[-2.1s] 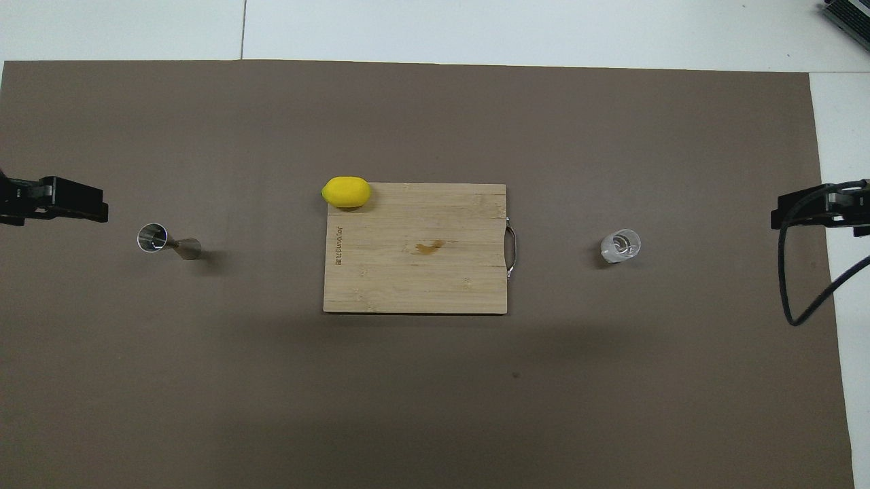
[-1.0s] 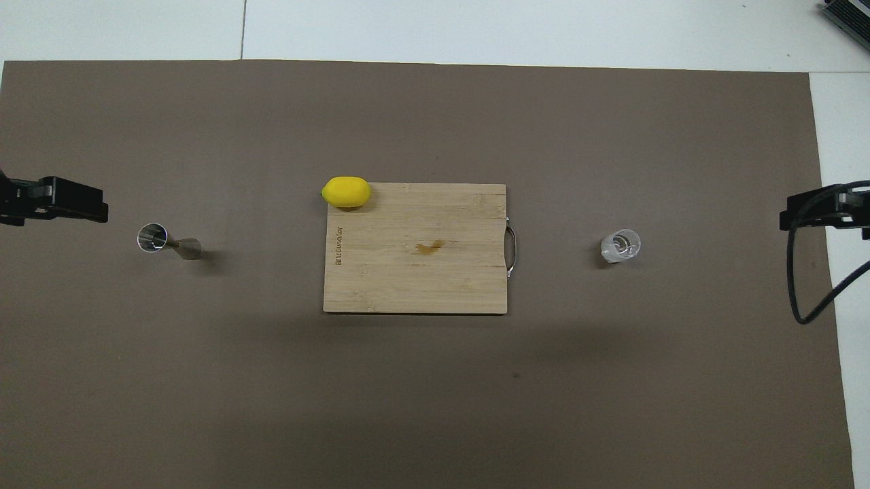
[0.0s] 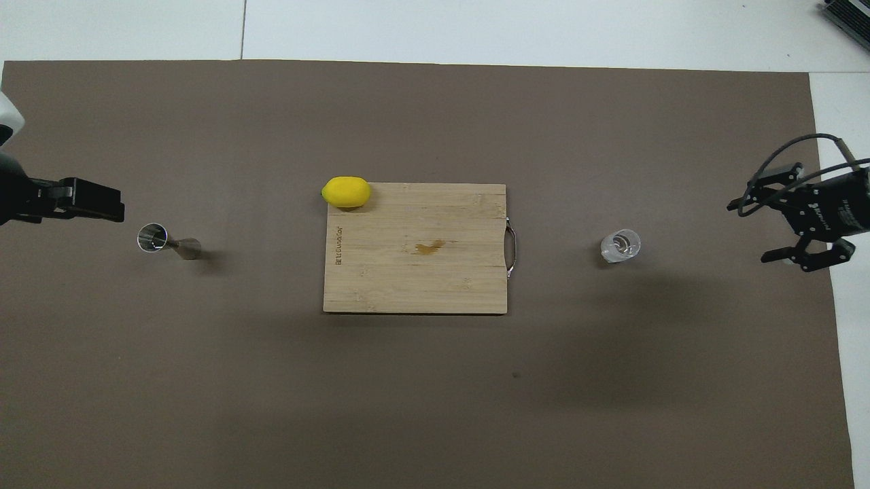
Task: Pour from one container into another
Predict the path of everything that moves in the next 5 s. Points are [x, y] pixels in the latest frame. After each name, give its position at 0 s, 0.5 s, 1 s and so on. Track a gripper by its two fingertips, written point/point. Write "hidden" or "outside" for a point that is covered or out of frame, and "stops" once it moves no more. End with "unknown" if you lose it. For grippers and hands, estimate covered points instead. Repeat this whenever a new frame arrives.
small clear glass: [620, 246] [620, 246] [620, 246] [620, 246] [620, 246] [620, 246] [620, 245] [620, 243] [629, 223] [632, 208] [618, 200]
robot's left gripper: [113, 211]/[34, 213] [119, 223]/[44, 227] [116, 228]/[59, 228] [115, 220]/[85, 198] [106, 233]/[101, 190] [105, 247]/[110, 196] [120, 259]/[123, 207] [136, 270]/[133, 221] [151, 274]/[146, 224] [160, 272]/[155, 222] [163, 267]/[159, 226]
robot's right gripper: [744, 251]/[719, 200] [686, 239]/[683, 189] [652, 259]/[650, 215] [632, 266]/[633, 222] [614, 262]/[616, 219] [613, 262]/[614, 220] [610, 260]/[610, 222] [606, 253]/[606, 229] [613, 235]/[614, 210] [616, 219]/[618, 191] [602, 216]/[603, 188]

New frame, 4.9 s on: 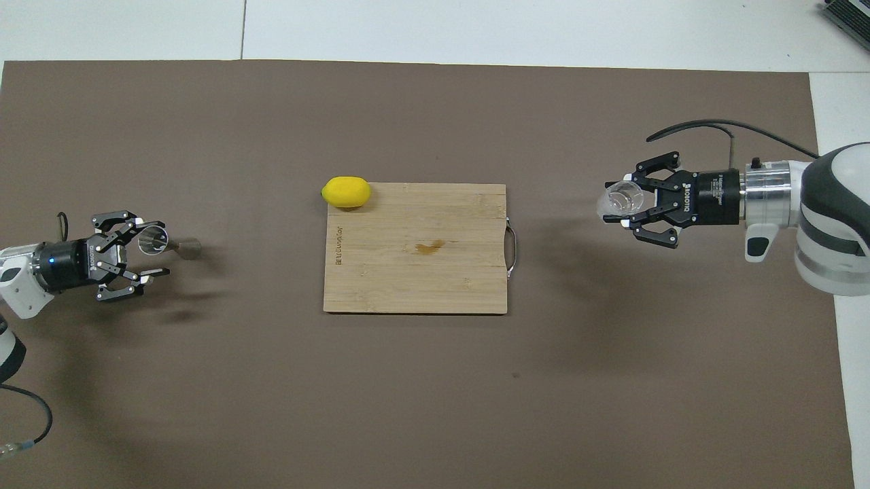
metal jigger: [167, 243] [169, 247] [178, 242] [208, 241] [263, 230] [336, 219] [397, 221] [434, 230] stops
small clear glass: [620, 201] [610, 197] [610, 197] [615, 198] [621, 201] [620, 204] [620, 206] [615, 204] [601, 204] [572, 206] [554, 215]
robot's left gripper: [162, 270]/[157, 224] [166, 259]/[163, 231] [175, 254]/[172, 226] [197, 250]/[198, 221] [259, 241]/[258, 212] [348, 221]/[342, 193] [410, 227]/[401, 200] [450, 236]/[439, 210] [451, 241]/[439, 216] [451, 242]/[438, 215] [447, 253]/[425, 207]
robot's right gripper: [603, 216]/[605, 188] [592, 214]/[594, 186] [593, 213]/[594, 185] [596, 213]/[598, 185] [607, 216]/[608, 187] [603, 221]/[603, 192] [605, 225]/[605, 196] [600, 222]/[600, 193] [583, 222]/[584, 194] [558, 226]/[559, 197] [533, 241]/[532, 212]

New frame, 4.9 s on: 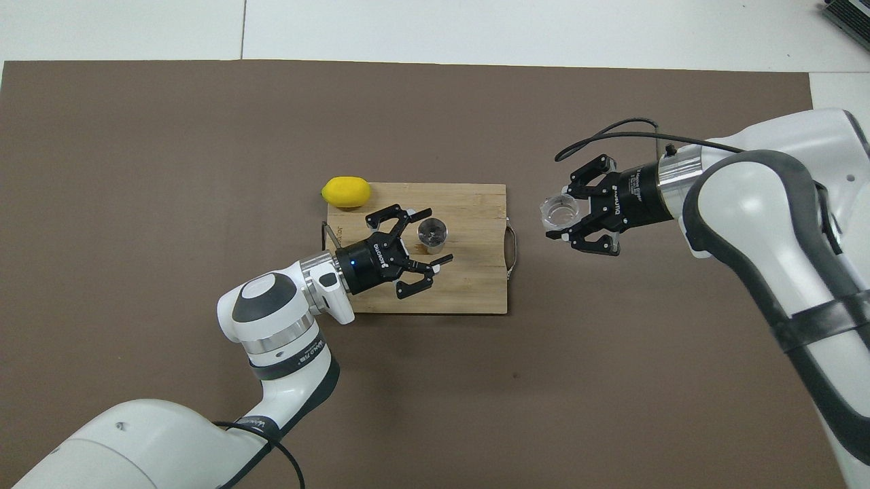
small clear glass: [560, 213] [520, 225] [499, 214] [485, 227] [484, 240] [488, 220] [477, 216] [461, 231] [459, 242] stops
robot's left gripper: [447, 253]/[424, 206] [430, 258]/[408, 213] [370, 257]/[352, 210] [286, 276]/[274, 225] [193, 302]/[187, 248] [110, 283]/[115, 224] [46, 284]/[59, 222] [64, 274]/[67, 208] [93, 278]/[56, 222] [100, 292]/[34, 260] [98, 292]/[26, 268]
robot's right gripper: [536, 240]/[535, 211] [510, 246]/[509, 216] [492, 230]/[495, 202] [478, 244]/[481, 216] [481, 258]/[481, 229] [487, 238]/[490, 208] [473, 232]/[478, 203] [459, 245]/[463, 217] [463, 261]/[464, 232] stops

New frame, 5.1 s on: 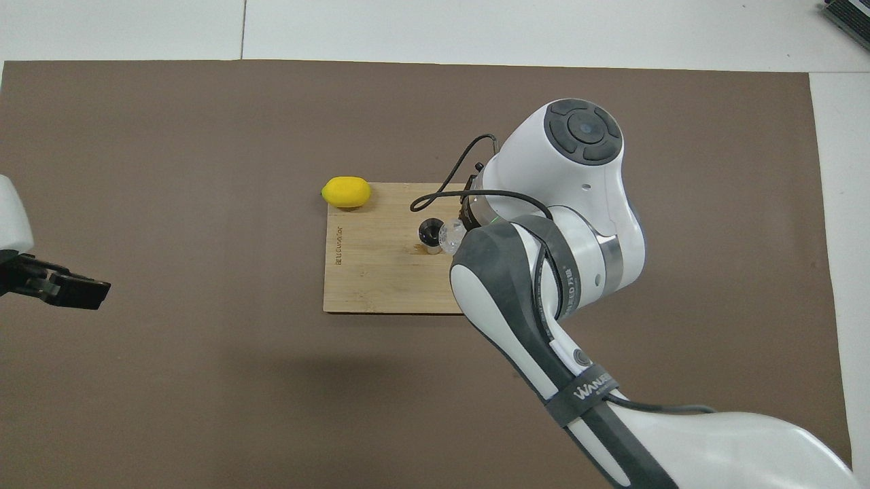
robot's left gripper: [97, 289]/[24, 264] [95, 290]/[21, 265] [100, 289]/[25, 266] [102, 283]/[29, 263] [116, 246]/[45, 230] [133, 242]/[60, 228] [132, 241]/[59, 228] [121, 239]/[48, 228] stops

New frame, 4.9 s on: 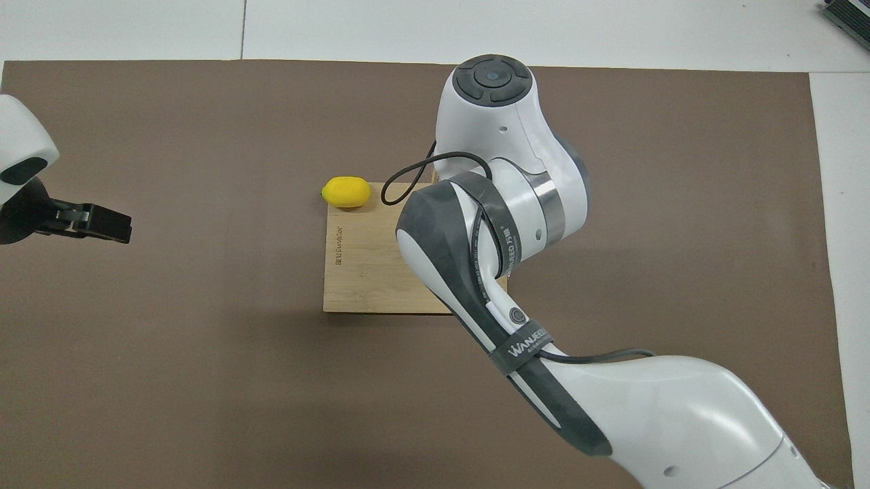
small clear glass: hidden hidden hidden hidden hidden hidden hidden [469, 182] [522, 168] [595, 166] [607, 167]
robot's right gripper: [455, 252]/[453, 225] [454, 254]/[452, 227] [456, 254]/[453, 227] [456, 255]/[453, 228] [456, 254]/[453, 227] [455, 245]/[452, 218] [450, 233]/[449, 205] [457, 214]/[457, 185] [518, 187]/[516, 158] [585, 188]/[580, 159] [589, 183]/[590, 154]

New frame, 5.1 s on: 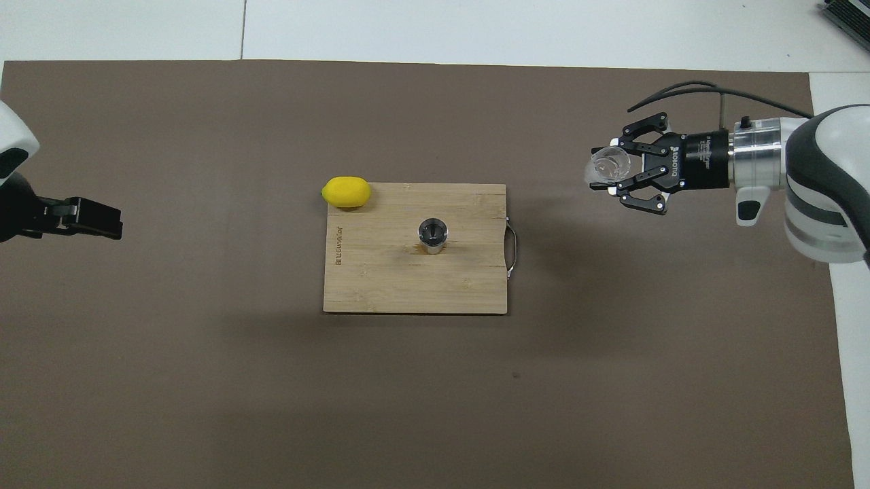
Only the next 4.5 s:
small clear glass: [608, 167] [613, 172] [594, 194] [598, 214] [611, 228] [619, 237] stops
robot's left gripper: [112, 229]/[36, 229] [106, 229]/[30, 230] [94, 229]/[17, 231] [96, 228]/[19, 230] [78, 228]/outside [79, 228]/outside [82, 228]/[1, 230] [87, 227]/[6, 228] [96, 222]/[17, 223] [103, 221]/[25, 222]
robot's right gripper: [590, 184]/[592, 154] [593, 186]/[599, 158] [574, 206]/[578, 179] [582, 226]/[585, 200] [599, 238]/[603, 213] [605, 248]/[608, 224] [605, 248]/[608, 223] [603, 249]/[606, 225] [607, 262]/[610, 216] [636, 262]/[631, 213]

